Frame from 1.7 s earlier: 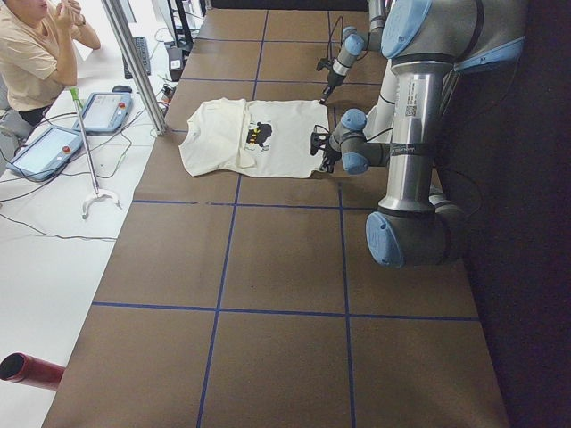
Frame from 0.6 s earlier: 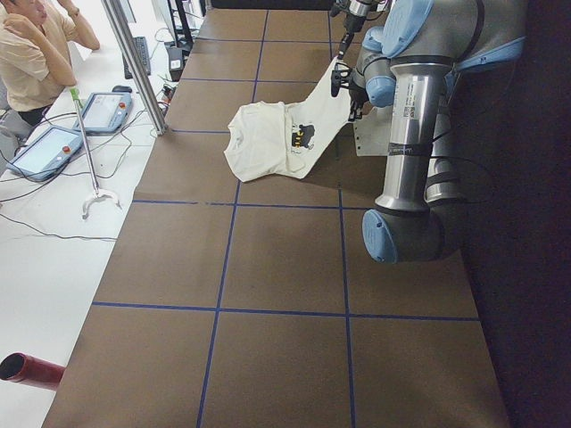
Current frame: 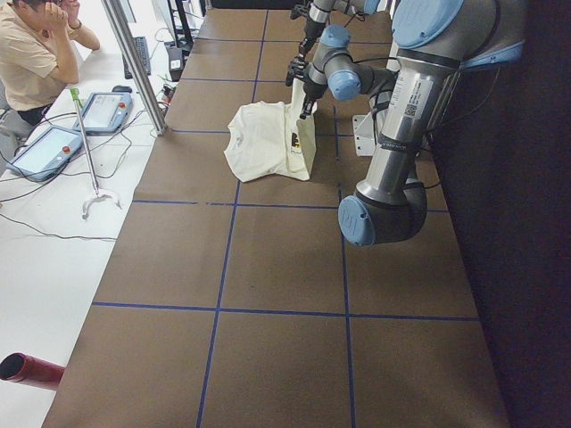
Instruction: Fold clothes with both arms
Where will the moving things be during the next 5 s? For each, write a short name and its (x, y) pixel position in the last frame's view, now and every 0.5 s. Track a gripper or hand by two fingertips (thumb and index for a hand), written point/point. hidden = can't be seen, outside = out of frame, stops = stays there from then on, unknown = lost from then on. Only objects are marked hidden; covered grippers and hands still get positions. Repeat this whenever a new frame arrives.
human hand on the left: (48, 10)/(48, 3) (47, 11)/(47, 4) (45, 12)/(46, 5) (44, 13)/(46, 6) (57, 10)/(66, 8) (44, 11)/(47, 5) (40, 12)/(42, 5) (42, 12)/(43, 5) (45, 12)/(46, 4) (47, 12)/(50, 5) (50, 13)/(54, 6)
robot's left gripper: (306, 117)/(306, 117) (263, 128)/(263, 128) (239, 153)/(239, 153) (235, 165)/(235, 164) (235, 162)/(235, 162) (234, 162)/(240, 154) (253, 172)/(263, 157) (282, 178)/(287, 166) (290, 178)/(294, 167) (294, 179)/(297, 168) (298, 175)/(300, 170)
robot's right gripper: (303, 62)/(304, 62) (275, 73)/(276, 73) (261, 85)/(261, 85) (256, 90)/(257, 89) (253, 94)/(253, 94) (246, 90)/(251, 86) (242, 86)/(250, 78) stops

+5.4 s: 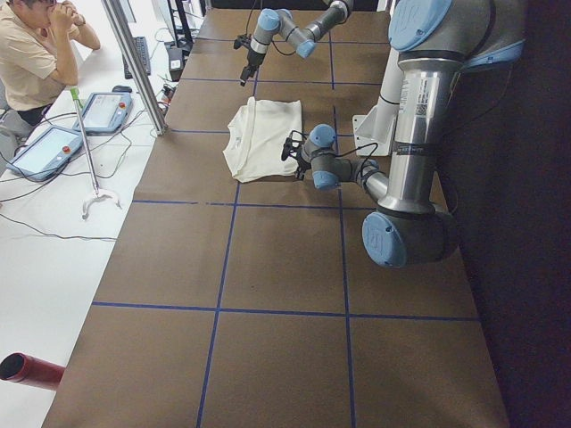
cream T-shirt: (265, 141) (252, 145) (240, 149) (233, 152) (232, 153) (232, 154) (232, 154) (232, 154) (233, 153) (234, 151) (246, 143)
human hand on the left: (52, 13)/(57, 6) (51, 13)/(57, 6) (50, 13)/(56, 6) (51, 13)/(56, 6) (52, 13)/(57, 6) (47, 14)/(50, 7) (37, 15)/(38, 8) (27, 17)/(26, 9) stops
human hand on the right: (68, 13)/(62, 6) (68, 13)/(62, 6) (69, 13)/(62, 6) (69, 12)/(63, 6) (69, 12)/(64, 6) (66, 11)/(61, 5) (60, 7)/(54, 3) (54, 4)/(48, 0) stops
robot's left gripper: (297, 173)/(298, 172) (262, 182)/(262, 182) (203, 182)/(203, 182) (181, 179)/(183, 177) (189, 181)/(201, 169) (191, 184)/(206, 170) stops
robot's right gripper: (242, 86)/(250, 78) (242, 86)/(250, 78) (242, 86)/(250, 78) (242, 86)/(250, 78) (237, 94)/(248, 88) (242, 114)/(250, 108) (253, 124)/(260, 118) (257, 126)/(263, 121) (260, 126)/(263, 123) (262, 122)/(262, 122) (277, 113)/(277, 112)

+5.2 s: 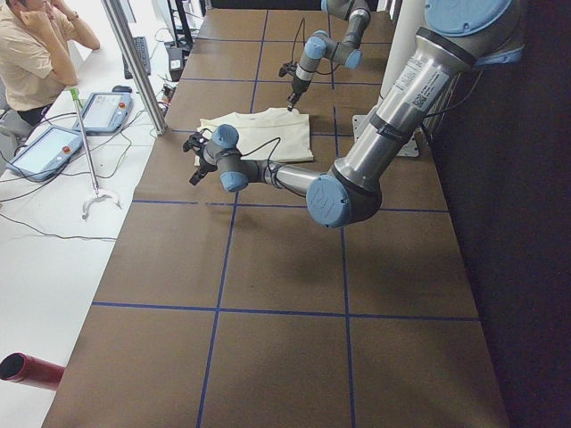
human hand on the left: (24, 18)/(21, 12) (30, 15)/(29, 8) (31, 16)/(29, 8) (30, 17)/(28, 10) (32, 16)/(30, 9) (32, 16)/(30, 9) (32, 17)/(30, 10) (32, 18)/(31, 11) (34, 17)/(33, 10) (36, 17)/(35, 9) (38, 16)/(37, 9)
robot's left gripper: (194, 183)/(208, 169) (194, 181)/(208, 167) (203, 177)/(217, 162) (221, 171)/(233, 155) (228, 173)/(241, 157) stops
robot's right gripper: (290, 111)/(291, 110) (299, 106)/(299, 105) (300, 100)/(303, 93) (305, 105)/(306, 94) (307, 112)/(304, 100) (314, 117)/(310, 107) (317, 119)/(313, 110) (318, 119)/(314, 112) (315, 115)/(315, 115) (312, 112)/(312, 112) (313, 107)/(313, 107)

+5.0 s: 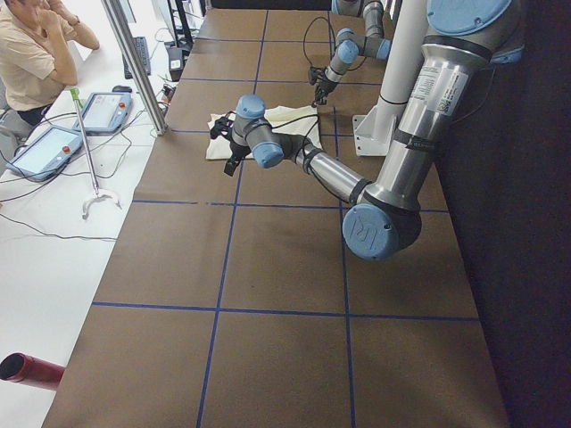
human hand on the left: (37, 16)/(37, 9) (44, 15)/(45, 7) (51, 14)/(53, 6) (51, 23)/(52, 17) (51, 32)/(50, 27) (52, 41)/(49, 39) (64, 75)/(70, 72) (65, 75)/(71, 73) (61, 71)/(68, 70) (52, 66)/(59, 64) (56, 70)/(64, 69)
human hand on the right: (49, 6)/(44, 2) (57, 11)/(52, 5) (65, 15)/(60, 8) outside outside outside outside outside outside outside outside
robot's left gripper: (230, 175)/(242, 158) (230, 174)/(242, 158) (232, 173)/(243, 156) (254, 157)/(262, 138) (288, 152)/(290, 133) (315, 150)/(313, 140) (321, 155)/(319, 144) stops
robot's right gripper: (312, 107)/(312, 107) (317, 109)/(317, 108) (316, 107)/(316, 98) (308, 95)/(310, 87) (301, 88)/(306, 84) (297, 85)/(303, 82) stops

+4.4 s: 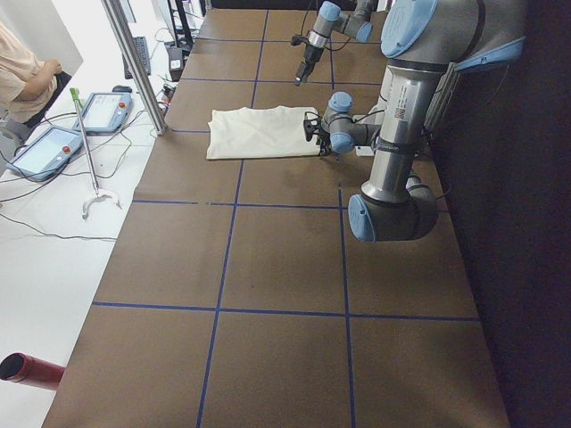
human hand on the left: (51, 65)/(58, 63) (55, 69)/(63, 68) (60, 74)/(68, 73) (63, 77)/(71, 77) (63, 79)/(71, 78) (63, 76)/(70, 75) (64, 70)/(70, 70) (64, 65)/(71, 65) (66, 60)/(73, 59) stops
human hand on the right: outside outside outside (48, 71)/(54, 70) (47, 71)/(53, 71) (50, 68)/(56, 68) (56, 63)/(63, 63) (62, 58)/(69, 58) (62, 55)/(69, 55) stops
robot's left gripper: (320, 155)/(317, 145) (319, 155)/(317, 145) (319, 154)/(318, 147) (319, 153)/(318, 147) (318, 149)/(318, 149) (318, 147)/(317, 147) stops
robot's right gripper: (296, 86)/(302, 83) (296, 87)/(302, 83) (296, 87)/(302, 83) (296, 87)/(302, 83) (295, 89)/(303, 86) (298, 94)/(308, 92) (302, 107)/(313, 103) (297, 108)/(307, 103) (296, 110)/(305, 104) stops

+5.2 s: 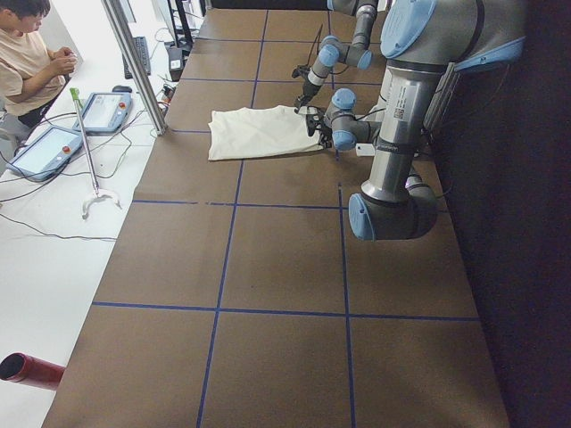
cream T-shirt: (265, 133) (265, 133) (265, 131) (279, 126) (293, 122) (286, 129) (282, 131) (277, 134) stops
human hand on the left: (69, 57)/(76, 57) (51, 49)/(57, 46) (23, 35)/(24, 28) (12, 32)/(12, 22) (10, 33)/(11, 23) (10, 34)/(12, 24) (37, 47)/(42, 42) (65, 60)/(72, 59) (50, 51)/(55, 48) (27, 37)/(30, 31) (6, 24)/(6, 15)
robot's left gripper: (320, 144)/(320, 144) (320, 143)/(320, 143) (320, 140)/(320, 140) (329, 115)/(328, 115) (334, 98)/(334, 98) (302, 105)/(302, 104) (277, 117)/(277, 116) (269, 132)/(269, 132) (267, 138)/(268, 131) (263, 137)/(268, 121) (263, 138)/(268, 121)
robot's right gripper: (295, 112)/(301, 109) (296, 112)/(298, 111) (297, 110)/(297, 110) (305, 93)/(305, 92) (318, 82)/(318, 82) (299, 87)/(299, 87) (278, 98)/(279, 98) (267, 111)/(267, 111) (262, 113)/(268, 109) (263, 106)/(271, 98) (283, 119)/(286, 109)

